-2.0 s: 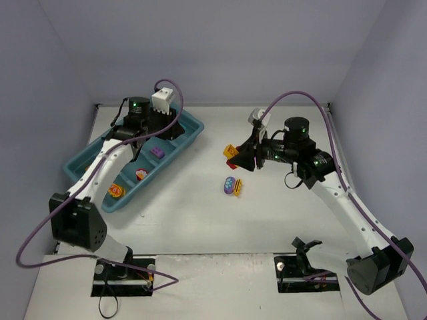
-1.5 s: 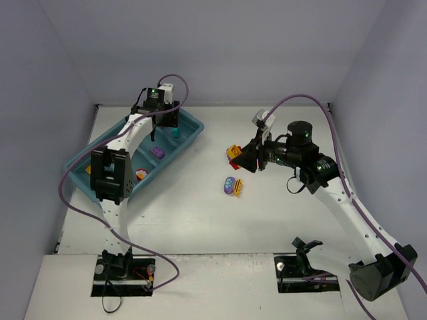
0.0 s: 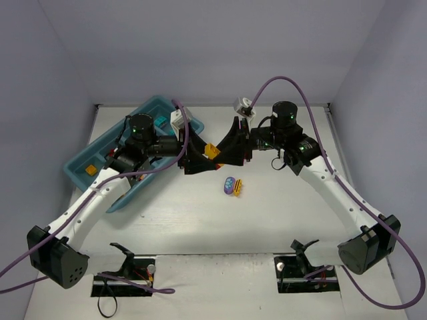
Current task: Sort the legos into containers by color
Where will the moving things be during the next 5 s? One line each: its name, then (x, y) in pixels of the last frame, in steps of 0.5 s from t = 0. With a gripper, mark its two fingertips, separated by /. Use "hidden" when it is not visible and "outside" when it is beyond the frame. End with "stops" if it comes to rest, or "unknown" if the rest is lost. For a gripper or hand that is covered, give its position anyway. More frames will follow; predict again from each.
red curved brick: (214, 162) (213, 161) (208, 163) (175, 151) (125, 160) (125, 159) hidden (125, 159) (125, 159) hidden (125, 159)
long yellow brick: (214, 154) (214, 153) (215, 155) (219, 155) (223, 160) (220, 163) (208, 168) (204, 169) (201, 169) (139, 172) (100, 185)
robot's left gripper: (215, 154)/(217, 166) (217, 163)/(217, 167) (214, 168)/(215, 172) (171, 149)/(175, 150) (125, 162)/(133, 159) (130, 151)/(143, 144) (185, 160)/(198, 156) (200, 168)/(210, 165) (201, 164)/(203, 163) (117, 166)/(119, 164) (95, 179)/(107, 170)
robot's right gripper: (212, 160)/(212, 155) (212, 158)/(211, 153) (214, 161)/(214, 155) (218, 160)/(218, 154) (221, 166)/(222, 162) (218, 168)/(220, 163) (206, 174)/(207, 169) (203, 174)/(205, 169) (202, 176)/(207, 162) (217, 165)/(231, 155) (239, 168)/(255, 165)

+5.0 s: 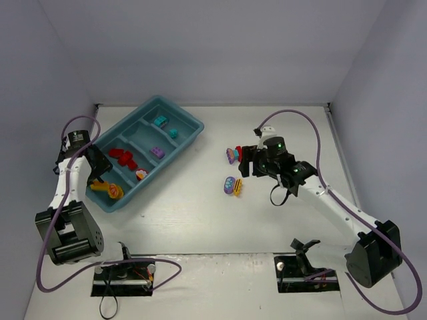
long yellow brick: (99, 186) (101, 177) (101, 177) hidden hidden hidden hidden (101, 177) stops
purple oval flower brick: (230, 185) (230, 185) (230, 185) (230, 185) (230, 185) (229, 186) (227, 187) (219, 173) (211, 162) (208, 159) (206, 157)
yellow black-striped brick: (238, 187) (238, 187) (238, 187) (238, 187) (238, 187) (237, 187) (235, 187) (228, 173) (221, 163) (217, 160) (215, 159)
robot's left gripper: (96, 180)/(107, 171) (101, 163)/(116, 152) (132, 162)/(147, 156) (142, 167)/(157, 163) (147, 168)/(162, 165) (153, 174)/(167, 171) (160, 178)/(174, 175) (176, 180)/(190, 178) (193, 172)/(205, 171) (201, 165)/(215, 165) (201, 162)/(212, 161)
robot's right gripper: (239, 168)/(255, 165) (235, 177)/(250, 174) (231, 188)/(242, 186) (227, 189)/(242, 187) (225, 182)/(241, 183) (224, 181)/(238, 183) (222, 183)/(235, 185) (217, 176)/(229, 177) (206, 156)/(217, 156) (204, 156)/(214, 156) (203, 155)/(212, 156)

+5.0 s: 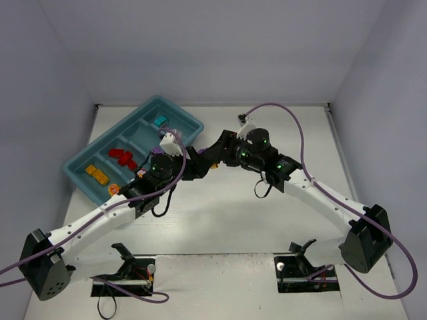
purple oval flower brick: (206, 157) (203, 153) (201, 157) (193, 159) (191, 155) (203, 160) (205, 161) (204, 163) (173, 137) (145, 132) (145, 142)
yellow black-striped brick: (215, 159) (212, 157) (210, 161) (202, 163) (199, 160) (211, 167) (211, 169) (210, 171) (218, 191) (218, 186) (217, 182)
robot's left gripper: (201, 162)/(212, 161) (205, 156)/(209, 156) (204, 159)/(208, 159) (194, 163)/(199, 163) (193, 158)/(197, 160) (204, 165)/(206, 167) (206, 165)/(207, 168) (204, 166)/(206, 168) (175, 142)/(178, 143) (147, 135)/(153, 133) (149, 136)/(160, 134)
robot's right gripper: (203, 155)/(212, 156) (201, 152)/(210, 154) (201, 154)/(212, 157) (215, 150)/(229, 151) (216, 166)/(224, 154) (214, 167)/(216, 154) (212, 169)/(212, 162) (212, 171)/(211, 165) (217, 188)/(218, 184) (218, 184)/(219, 180) (217, 180)/(218, 176)

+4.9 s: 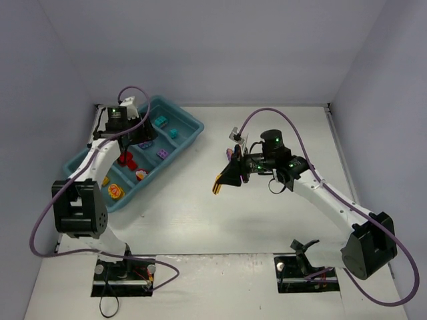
yellow black-striped brick: (218, 184) (211, 170) (206, 167) (203, 172) (174, 163) (112, 178) (101, 184) (100, 185) (100, 185) hidden (100, 185)
purple and orange butterfly brick: (230, 157) hidden hidden hidden (230, 157) (230, 157) (230, 157) (231, 156) (232, 157) (229, 166) (216, 157)
long red brick: hidden hidden (240, 154) (240, 154) (240, 154) (240, 154) (240, 154) (241, 154) (242, 153) hidden (221, 151)
robot's left gripper: (148, 136)/(158, 134) (194, 156)/(201, 164) (199, 166)/(204, 175) (206, 173)/(207, 175) (179, 164)/(182, 166) (109, 170)/(114, 167) (97, 174)/(111, 164) (122, 169)/(136, 161) (135, 175)/(148, 166) (171, 168)/(183, 161) (197, 161)/(209, 156)
robot's right gripper: (217, 181)/(219, 177) (210, 166)/(211, 162) (205, 165)/(205, 161) (202, 169)/(202, 165) (206, 160)/(213, 146) (228, 155)/(246, 149) (233, 155)/(253, 153) (227, 154)/(246, 151) (231, 157)/(241, 155) (221, 169)/(232, 164) (210, 161)/(220, 154)

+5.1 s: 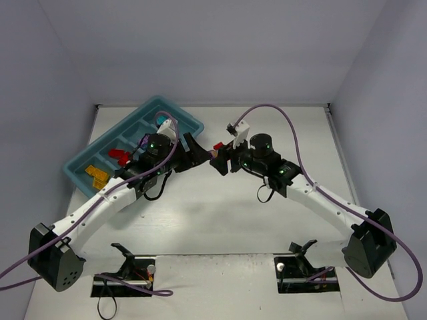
purple and orange butterfly brick: (213, 155) hidden hidden hidden (200, 165) (207, 173) stops
turquoise square brick: hidden hidden hidden hidden (206, 160) (213, 170) stops
long red brick: (221, 151) (221, 154) (219, 155) (217, 156) (211, 157) (219, 168) stops
robot's left gripper: (198, 160)/(211, 155) (209, 154)/(221, 150) (210, 158)/(219, 155) (213, 159)/(217, 158) (202, 156)/(206, 158) (211, 166)/(213, 170) (213, 164)/(215, 168) (213, 165)/(215, 168) (211, 165)/(212, 171) (210, 164)/(213, 173) (208, 167)/(209, 172)
robot's right gripper: (210, 162)/(220, 154) (209, 167)/(219, 158) (210, 166)/(219, 158) (209, 168)/(220, 159) (220, 171)/(229, 157) (216, 170)/(218, 156) (216, 169)/(216, 163) (216, 170)/(216, 164) stops

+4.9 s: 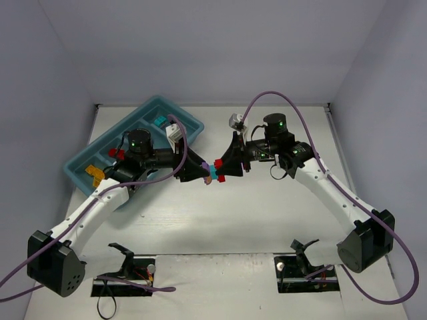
purple and orange butterfly brick: (206, 173) (205, 172) (199, 167) (162, 145) (160, 151) (161, 153) hidden hidden hidden (161, 153) (161, 153)
turquoise square brick: (213, 172) (215, 171) (221, 166) (223, 168) (225, 169) (223, 170) (220, 169) (216, 172) (214, 175) (209, 175) (187, 145)
long red brick: (220, 171) (221, 169) (227, 165) (229, 168) (231, 169) (229, 170) (226, 169) (223, 171) (222, 174) (225, 174) (229, 171)
robot's left gripper: (207, 165)/(209, 173) (209, 168)/(209, 171) (202, 162)/(203, 166) (159, 141)/(163, 141) (145, 140)/(155, 140) (171, 133)/(180, 137) (206, 161)/(211, 172) (214, 166)/(218, 177) (216, 174)/(217, 177) (212, 174)/(213, 177) (188, 145)/(191, 147)
robot's right gripper: (216, 172)/(216, 167) (217, 171)/(217, 167) (222, 166)/(224, 161) (225, 168)/(227, 164) (227, 169)/(229, 164) (226, 170)/(228, 166) (223, 169)/(223, 165) (218, 175)/(218, 170) (218, 175)/(218, 170) (221, 176)/(222, 171) (226, 172)/(227, 167)

